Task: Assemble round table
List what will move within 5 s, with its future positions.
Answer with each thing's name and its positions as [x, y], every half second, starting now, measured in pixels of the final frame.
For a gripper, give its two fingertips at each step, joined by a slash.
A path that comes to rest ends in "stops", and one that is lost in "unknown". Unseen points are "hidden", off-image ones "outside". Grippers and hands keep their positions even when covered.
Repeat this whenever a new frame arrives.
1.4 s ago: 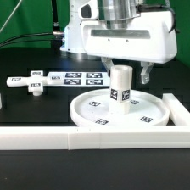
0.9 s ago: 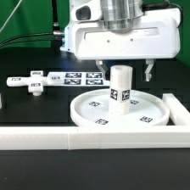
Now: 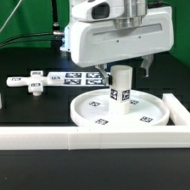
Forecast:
gripper: [111, 84]/[140, 77] [114, 85]/[135, 76] [120, 87]/[129, 77] [121, 87]/[122, 77] [120, 86]/[121, 79] [116, 85]/[124, 79] [113, 85]/[127, 80] [111, 84]/[131, 82] [111, 83]/[132, 83] [112, 82]/[130, 84] [109, 81]/[137, 84]

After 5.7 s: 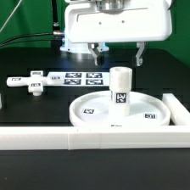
gripper: [103, 65]/[134, 65] [86, 67]/[118, 65] [84, 71]/[113, 67] [76, 76]/[97, 71] [53, 76]/[76, 70] [48, 77]/[71, 71] [30, 77]/[52, 70] [26, 77]/[49, 70] [22, 80]/[43, 73] [24, 82]/[45, 74] [25, 85]/[46, 77]

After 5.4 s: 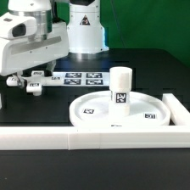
white cross-shaped table base: [36, 82] [36, 82] [58, 75] [96, 65] [111, 60] [112, 56] [115, 49] [118, 50] [121, 51] [122, 56] [122, 61]
gripper: [24, 86]/[45, 78] [28, 85]/[42, 80] [42, 81]/[57, 76] [87, 66]/[104, 62] [102, 62]/[119, 59] [102, 52]/[120, 50] [106, 48]/[124, 46] [111, 48]/[130, 45] [111, 53]/[129, 49] [113, 56]/[132, 53] [112, 62]/[131, 59]

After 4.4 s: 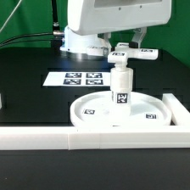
white cross-shaped table base: [122, 55] [122, 61] [122, 61] [123, 62] [124, 62] [123, 62] [123, 63] [123, 63] [121, 63] stops
gripper: [113, 55]/[131, 52] [112, 62]/[131, 58] [112, 62]/[131, 59] [112, 62]/[131, 59] [112, 62]/[135, 60] [112, 62]/[135, 62] [115, 61]/[133, 63] [117, 61]/[130, 64] [121, 61]/[123, 63] [124, 58]/[122, 63] [127, 42]/[128, 44]

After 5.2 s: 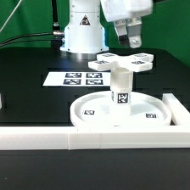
gripper: [126, 44]/[133, 45] [125, 46]/[152, 45] [119, 50]/[155, 46] [117, 52]/[152, 46] [117, 55]/[143, 48] [117, 55]/[135, 48] [121, 56]/[124, 50] [120, 62]/[126, 55] [118, 66]/[124, 58] [117, 65]/[122, 60] [114, 66]/[126, 61]

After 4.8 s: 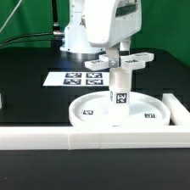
gripper: [116, 65]/[123, 60] [111, 65]/[129, 61] [109, 64]/[132, 62] [110, 64]/[133, 63] [112, 64]/[132, 64] [116, 63]/[128, 65] [121, 63]/[124, 66] [124, 62]/[118, 67] [125, 49]/[119, 55] [123, 47]/[127, 51] [118, 48]/[139, 49]

